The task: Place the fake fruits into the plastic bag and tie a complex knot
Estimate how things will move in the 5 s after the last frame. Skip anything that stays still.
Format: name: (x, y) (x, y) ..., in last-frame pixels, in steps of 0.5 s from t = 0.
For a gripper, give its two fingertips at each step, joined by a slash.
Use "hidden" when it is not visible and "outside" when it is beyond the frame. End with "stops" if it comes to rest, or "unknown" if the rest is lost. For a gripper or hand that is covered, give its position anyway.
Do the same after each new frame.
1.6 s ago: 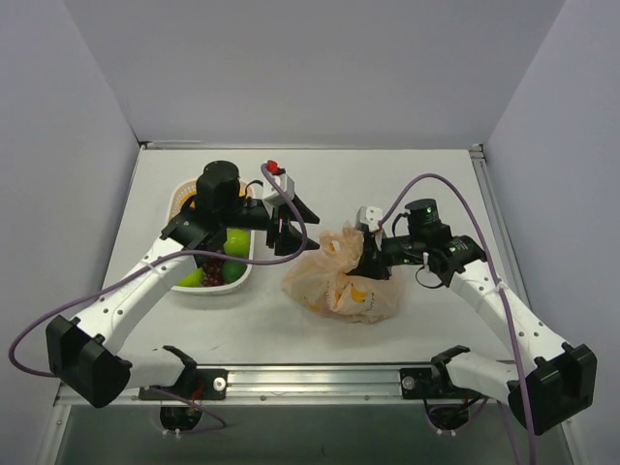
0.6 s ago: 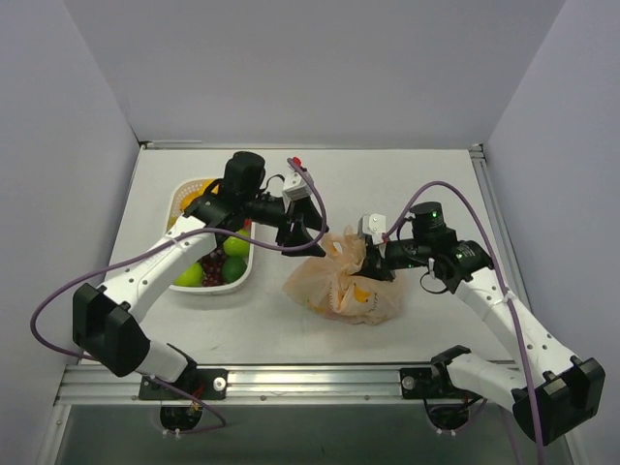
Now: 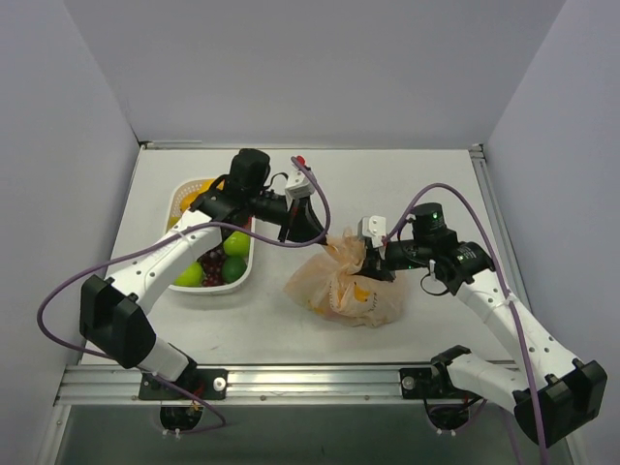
translucent orange plastic bag with fruit: (345, 287) (344, 286) (345, 286) (352, 286) (359, 287) (360, 289) (360, 291) (357, 295) (345, 294) (332, 286) (334, 291)
robot's left gripper: (330, 240)/(330, 240) (320, 232)/(320, 232) (320, 274)/(320, 274) (337, 278)/(337, 278) (335, 267)/(335, 267) (346, 279)/(346, 279) (346, 280)/(346, 280) (355, 284)/(355, 284) (352, 266)/(352, 266) (358, 264)/(358, 264) (360, 271)/(360, 271)
robot's right gripper: (349, 271)/(349, 268) (346, 268)/(346, 263) (344, 265)/(344, 263) (340, 266)/(341, 265) (342, 266)/(343, 265) (347, 275)/(359, 268) (378, 262)/(379, 261) (346, 297)/(354, 285) (333, 266)/(344, 253) (328, 261)/(341, 251) (336, 273)/(351, 259)

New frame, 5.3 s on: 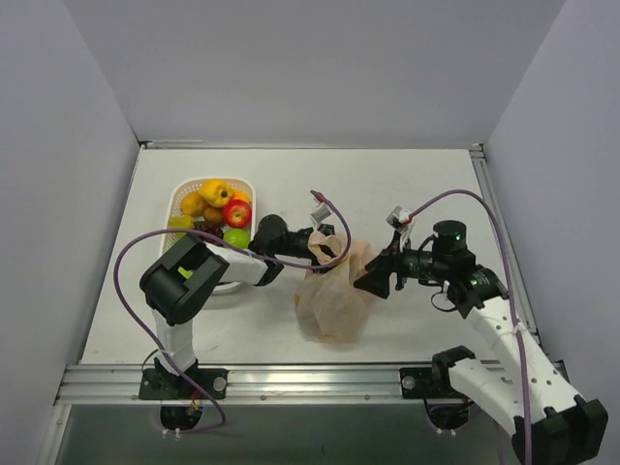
translucent orange plastic bag with fruit: (335, 292) (336, 293) (337, 293) (338, 293) (339, 293) (342, 294) (343, 295) (342, 296) (343, 297) (347, 298) (350, 297)
robot's left gripper: (360, 271)/(360, 271) (359, 271)/(359, 271) (360, 271)/(360, 271) (360, 271)/(360, 271) (361, 271)/(361, 271) (362, 271)/(362, 271) (366, 271)/(366, 271) (371, 272)/(371, 272) (377, 274)/(377, 274) stops
robot's right gripper: (355, 282)/(365, 267) (364, 263)/(367, 260) (360, 265)/(365, 261) (367, 258)/(372, 255) (362, 256)/(367, 253) (359, 260)/(365, 255) (353, 269)/(361, 261) (341, 265)/(353, 257) (340, 262)/(351, 257) (358, 274)/(375, 259) (390, 279)/(395, 275)

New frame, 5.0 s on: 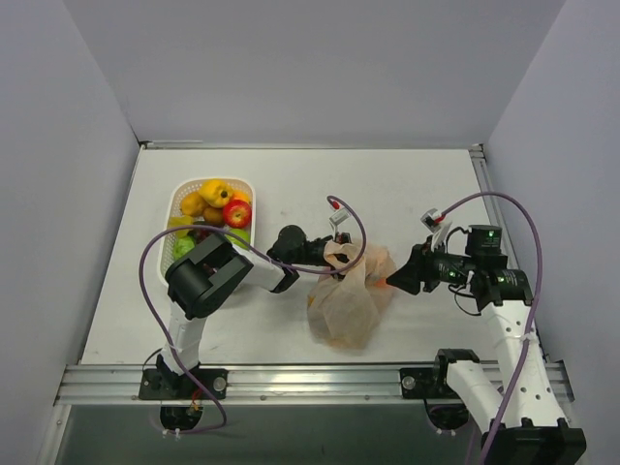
robot's left gripper: (377, 276)/(377, 276) (378, 279)/(378, 279) (379, 281)/(379, 281) (378, 276)/(378, 276) (381, 280)/(381, 280) (381, 281)/(381, 281) (382, 282)/(382, 282) (382, 283)/(382, 283) (350, 268)/(349, 273) (293, 214)/(297, 230) (269, 207)/(278, 228)
robot's right gripper: (388, 279)/(396, 273) (385, 276)/(390, 273) (368, 274)/(373, 271) (358, 264)/(366, 262) (385, 274)/(390, 271) (383, 279)/(389, 276) (381, 277)/(385, 274) (379, 276)/(381, 276) (380, 276)/(381, 275) (384, 274)/(385, 273) (388, 278)/(389, 276)

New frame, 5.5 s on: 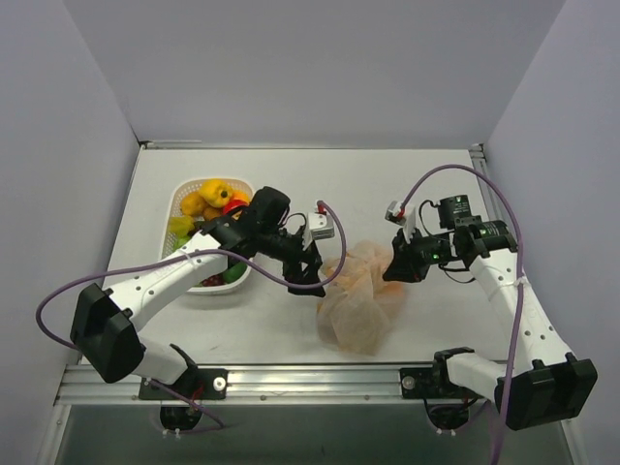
translucent orange plastic bag with fruit: (361, 297) (363, 297) (359, 292) (355, 285) (357, 290) (357, 290) (357, 290) (359, 290) (359, 291) (359, 291) (359, 284)
robot's left gripper: (323, 266)/(326, 293) (336, 269)/(336, 269) (305, 255)/(305, 255) (298, 259)/(298, 259) (307, 257)/(310, 277) (308, 256)/(311, 277) (298, 250)/(305, 270) (308, 243)/(314, 264) (316, 243)/(320, 261) (322, 246)/(322, 246) (300, 248)/(300, 248)
robot's right gripper: (384, 277)/(385, 275) (386, 272)/(387, 270) (404, 268)/(405, 266) (417, 272)/(418, 270) (409, 291)/(417, 262) (398, 283)/(404, 263) (395, 289)/(403, 275) (397, 278)/(399, 276) (397, 279)/(398, 277) (398, 279)/(399, 276) (406, 273)/(407, 271)

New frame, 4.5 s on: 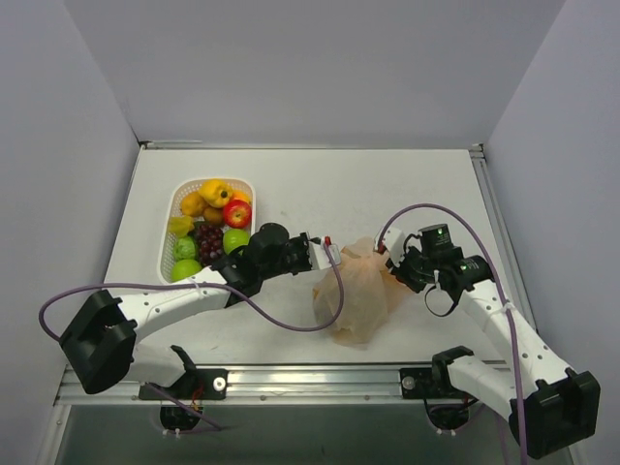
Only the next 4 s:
translucent orange plastic bag with fruit: (359, 291) (359, 284) (358, 277) (358, 277) (369, 244) (345, 207) (334, 197) stops
robot's left gripper: (321, 245)/(321, 245) (299, 247)/(299, 247) (288, 248)/(288, 248) (289, 251)/(289, 251) (318, 195)/(318, 195) (304, 152)/(304, 152) (287, 157)/(307, 171) (266, 157)/(289, 173) (241, 234)/(265, 244)
robot's right gripper: (398, 278)/(400, 276) (406, 272)/(408, 270) (419, 267)/(420, 265) (422, 274)/(423, 272) (424, 214)/(426, 212) (380, 167)/(382, 166) (354, 179)/(371, 169) (386, 180)/(416, 164) (380, 268)/(409, 264)

